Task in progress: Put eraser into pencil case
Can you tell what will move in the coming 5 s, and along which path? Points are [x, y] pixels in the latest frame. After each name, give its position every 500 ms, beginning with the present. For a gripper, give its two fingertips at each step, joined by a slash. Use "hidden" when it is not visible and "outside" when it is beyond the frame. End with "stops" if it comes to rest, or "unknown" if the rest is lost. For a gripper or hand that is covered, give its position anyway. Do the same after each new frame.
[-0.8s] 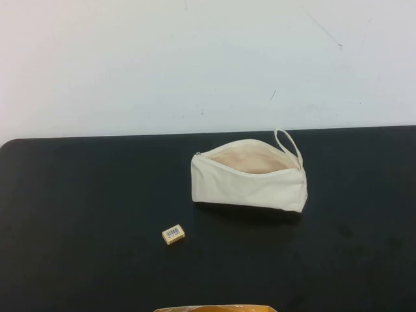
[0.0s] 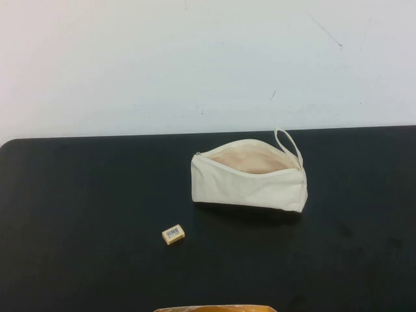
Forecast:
small yellow eraser: [173, 235] [173, 235] [173, 235] [173, 235] [173, 235] [173, 235] [173, 235] [173, 235] hidden [171, 231] [211, 136]
robot's left gripper: outside outside outside outside outside outside [54, 184]/[54, 184] [144, 196]/[152, 202] [169, 224]/[187, 243] [174, 225]/[181, 232] [212, 126]/[221, 132]

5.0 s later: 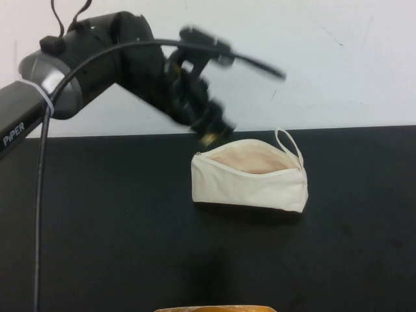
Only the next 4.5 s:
small yellow eraser: [211, 136] [239, 131] hidden hidden hidden hidden hidden hidden hidden hidden
robot's left gripper: [212, 126]/[221, 132] [243, 117]/[253, 123] [207, 95]/[211, 100] [167, 1]/[168, 1] outside [7, 59]/[7, 59] outside outside outside outside

